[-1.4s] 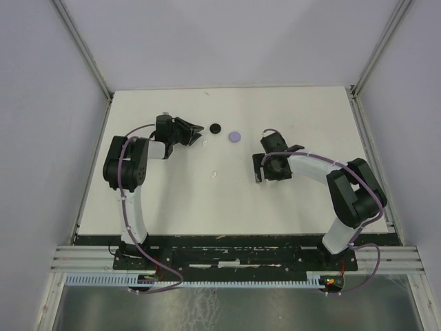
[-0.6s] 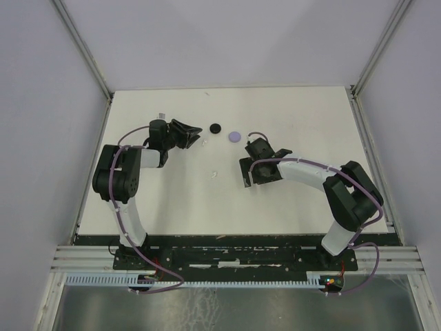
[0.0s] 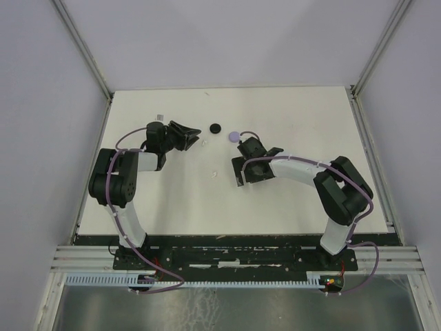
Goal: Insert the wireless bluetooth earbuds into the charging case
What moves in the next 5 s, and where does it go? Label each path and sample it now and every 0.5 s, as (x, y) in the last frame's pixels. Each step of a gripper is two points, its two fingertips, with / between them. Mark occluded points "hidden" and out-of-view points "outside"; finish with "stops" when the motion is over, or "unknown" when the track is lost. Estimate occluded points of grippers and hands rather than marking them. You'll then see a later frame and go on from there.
robot's left gripper: (198, 137)/(200, 131) (197, 137)/(199, 131) (198, 142)/(200, 137) (200, 145)/(202, 140) (202, 146)/(204, 141) (221, 154)/(222, 150) (229, 161)/(230, 158) (233, 165)/(235, 161) (235, 164)/(237, 161) stops
robot's right gripper: (240, 183)/(259, 179) (240, 178)/(260, 172) (246, 179)/(263, 170) (246, 179)/(259, 170) (249, 175)/(258, 169) (242, 167)/(251, 161) (238, 166)/(246, 160) (236, 167)/(245, 160) stops

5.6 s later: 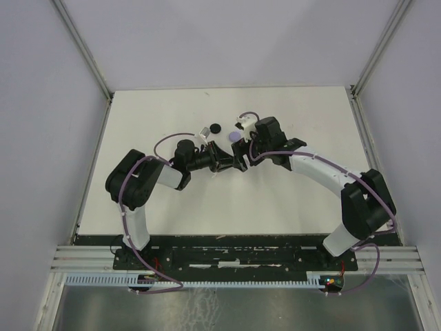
white charging case: (242, 165) (241, 163) (240, 159) (228, 154) (209, 148) (192, 144) (189, 143) (188, 143) (185, 144) (182, 146) (179, 147)
robot's left gripper: (238, 163)/(239, 161) (238, 160)/(239, 158) (238, 157)/(239, 155) (236, 151)/(236, 149) (202, 143)/(201, 141) (188, 144)/(187, 141) (184, 143)/(183, 141) (184, 143)/(183, 141) (179, 145)/(177, 143) (175, 147)/(174, 144) (175, 147)/(173, 144)
robot's right gripper: (234, 165)/(248, 155) (247, 153)/(266, 145) (246, 160)/(264, 153) (247, 160)/(265, 153) (230, 165)/(245, 158) (215, 168)/(227, 164) (213, 173)/(222, 169) (212, 173)/(220, 169) (200, 150)/(211, 146) (204, 148)/(214, 145) (200, 146)/(212, 144)

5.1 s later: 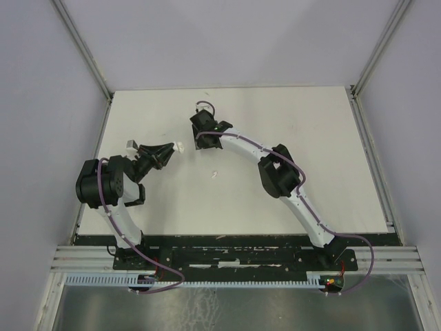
white charging case: (178, 147) (178, 147) (178, 147) (178, 147) (178, 147) (178, 147) (178, 147) (178, 147) (185, 146) (199, 145) (212, 144)
robot's left gripper: (174, 147)/(173, 144) (174, 147)/(172, 144) (174, 147)/(172, 144) (174, 147)/(172, 144) (173, 147)/(172, 144) (173, 147)/(172, 144) (173, 147)/(172, 144) (173, 147)/(172, 144) (177, 146)/(175, 143) (198, 143)/(197, 141) (209, 143)/(208, 140)
robot's right gripper: (200, 146)/(212, 143) (201, 144)/(213, 142) (206, 143)/(218, 140) (204, 143)/(215, 140) (203, 142)/(212, 140) (203, 140)/(210, 139) (204, 140)/(209, 139) (206, 140)/(209, 139) (219, 142)/(221, 142) (230, 131)/(232, 131) (233, 124)/(235, 124)

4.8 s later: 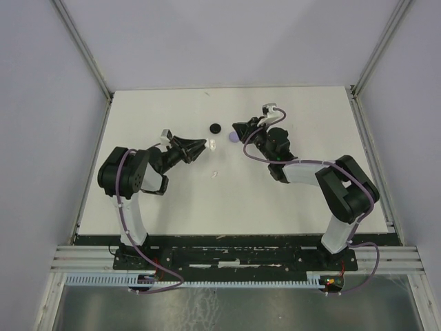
white charging case: (211, 144) (214, 144) (215, 144) (215, 143) (215, 143) (215, 143) (215, 141) (215, 140) (215, 140) (215, 140) (220, 141)
white earbud: (232, 126) (229, 125) (228, 125) (226, 125) (226, 124) (228, 123) (234, 120) (238, 118) (238, 118) (238, 118) (234, 124)
robot's right gripper: (234, 124)/(236, 124) (232, 123)/(233, 122) (230, 123)/(232, 122) (229, 124)/(231, 123) (229, 120)/(231, 120) (229, 119)/(231, 119) (240, 112)/(243, 112) stops

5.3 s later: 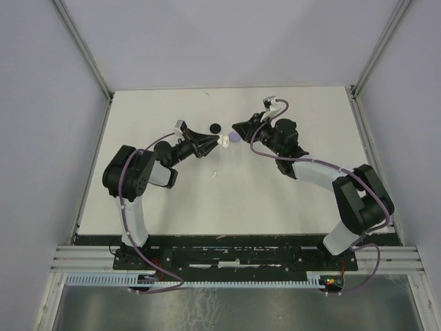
white earbud: (232, 128) (229, 128) (227, 134) (227, 137) (227, 139) (227, 139) (228, 140) (229, 141) stops
robot's right gripper: (234, 125)/(236, 124) (231, 126)/(232, 125) (229, 132)/(230, 130) (228, 134)/(229, 133) (228, 137)/(230, 136) (229, 137)/(230, 136) (230, 137)/(231, 136) (231, 139)/(232, 137) (231, 142)/(237, 137) (241, 130)/(253, 124) (246, 133)/(263, 130)

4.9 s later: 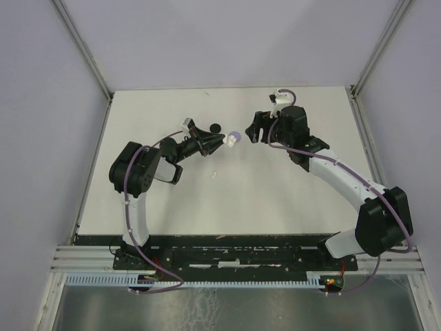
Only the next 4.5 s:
white charging case: (230, 140) (231, 140) (234, 142) (234, 144) (234, 145) stops
white earbud: (232, 141) (232, 141) (235, 143) (236, 144) (236, 146) (236, 148) (237, 149) hidden hidden hidden
robot's left gripper: (226, 139)/(225, 136) (227, 139)/(226, 136) (230, 140)/(229, 138) (231, 142)/(230, 140) (231, 144)/(231, 141) stops
robot's right gripper: (246, 131)/(263, 128) (242, 149)/(259, 146) (239, 143)/(256, 140) (240, 141)/(257, 138) (240, 142)/(257, 137) (240, 142)/(257, 137) stops

